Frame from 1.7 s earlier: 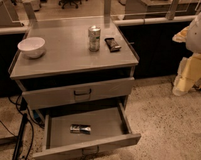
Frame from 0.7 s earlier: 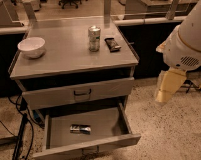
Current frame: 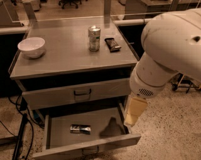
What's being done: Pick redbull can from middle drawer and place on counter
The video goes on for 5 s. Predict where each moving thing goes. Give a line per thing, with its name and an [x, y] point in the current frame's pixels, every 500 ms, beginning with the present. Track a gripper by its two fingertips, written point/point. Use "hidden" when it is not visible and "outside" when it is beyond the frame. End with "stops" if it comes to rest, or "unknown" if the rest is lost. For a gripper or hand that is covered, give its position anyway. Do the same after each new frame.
robot gripper with yellow fingers: [128, 125]/[128, 114] [121, 129]/[121, 118] [113, 132]/[113, 121] [106, 135]/[106, 124] [98, 138]/[99, 127] [91, 137]/[93, 126] [84, 136]/[87, 126] [81, 136]/[84, 126] [79, 138]/[82, 128] [76, 139]/[79, 129] [75, 142]/[78, 132]

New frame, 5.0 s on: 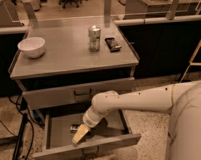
robot gripper with yellow fingers: [75, 142]/[78, 132] [74, 143]/[77, 132] [73, 141]/[77, 130] [74, 139]/[77, 128] [75, 138]/[78, 127] [75, 138]/[78, 128] [76, 138]/[79, 128] [78, 136]/[80, 128] [79, 134]/[82, 128] [80, 133]/[83, 128] [81, 132]/[84, 127]

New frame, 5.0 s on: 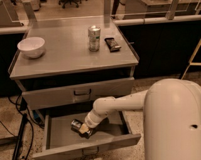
Red Bull can: [82, 128] [83, 126] [84, 125] [86, 124] [86, 122] [85, 113] [85, 105] [84, 98] [83, 93] [82, 86] [81, 81]
robot gripper with yellow fingers: [81, 132]/[84, 127] [82, 131]/[86, 126] [84, 130]/[87, 124] [85, 130]/[89, 124] [84, 128]/[89, 122] [84, 120]/[88, 114] [84, 111]/[88, 106] [84, 105]/[88, 99] [83, 100]/[87, 94] [81, 93]/[86, 87] [81, 89]/[85, 83]

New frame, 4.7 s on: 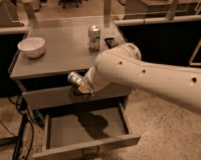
Red Bull can: [81, 83] [81, 80] [81, 76] [81, 69] [81, 53] [77, 52] [73, 50] [70, 49] [70, 49] [69, 51] [67, 54]
robot gripper with yellow fingers: [81, 91]/[85, 85] [81, 88]/[85, 81] [80, 84]/[85, 78] [80, 77]/[85, 70] [80, 60]/[84, 54] [76, 59]/[80, 52] [72, 56]/[76, 49] [69, 54]/[73, 48] [69, 54]/[73, 48] [68, 56]/[71, 50] [66, 59]/[69, 52]

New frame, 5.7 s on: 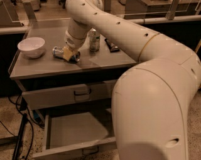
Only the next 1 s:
robot gripper with yellow fingers: [66, 59]/[69, 53] [65, 60]/[69, 52] [64, 63]/[69, 51]

